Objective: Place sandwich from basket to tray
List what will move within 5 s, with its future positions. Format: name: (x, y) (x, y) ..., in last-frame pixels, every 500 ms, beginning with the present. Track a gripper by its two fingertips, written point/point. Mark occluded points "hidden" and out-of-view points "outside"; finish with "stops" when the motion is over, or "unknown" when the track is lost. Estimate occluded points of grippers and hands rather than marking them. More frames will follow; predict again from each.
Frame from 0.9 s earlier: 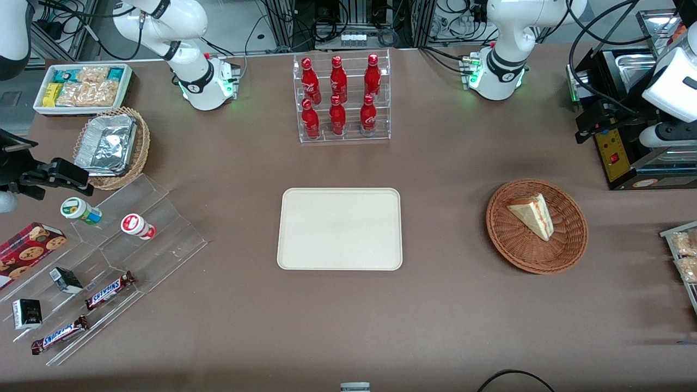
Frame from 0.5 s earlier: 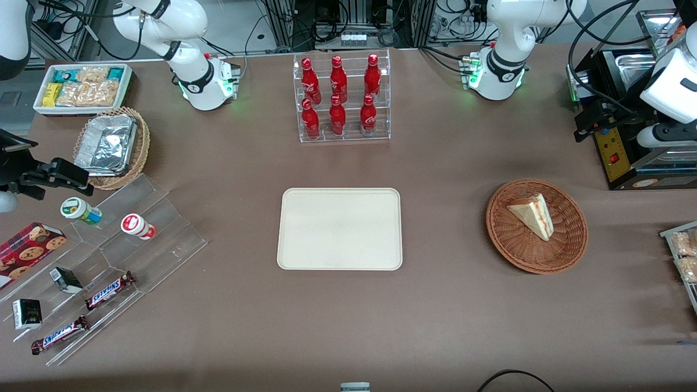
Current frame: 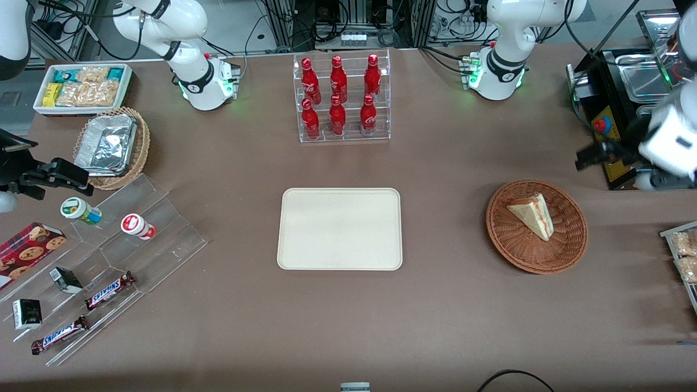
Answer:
triangular sandwich: (533, 216) (533, 216) (533, 216) (533, 216) (533, 216) (533, 215) (486, 219) (439, 223) (392, 228) (377, 225) (374, 226)
gripper: (579, 167)/(621, 162) (568, 214)/(602, 204) (541, 228)/(565, 211) (533, 221)/(554, 201) (522, 221)/(541, 202) (525, 213)/(533, 205) (503, 217)/(513, 212) (438, 218)/(449, 216) (388, 216)/(398, 215) (373, 216)/(382, 215) (367, 219)/(383, 218)

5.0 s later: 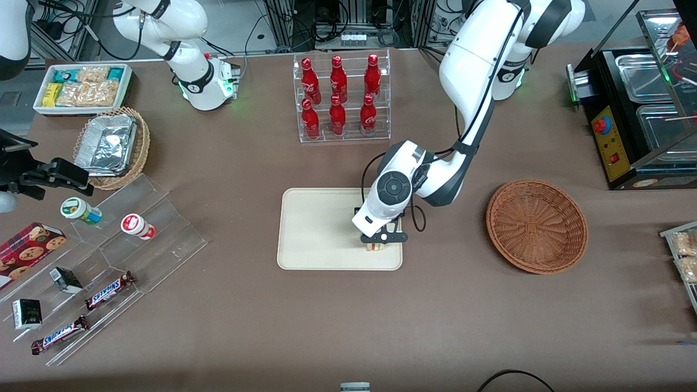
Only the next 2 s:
gripper: (367, 219)/(383, 218) (374, 218)/(405, 216) (468, 217)/(504, 210) (550, 187)/(589, 177) (583, 140)/(627, 131)

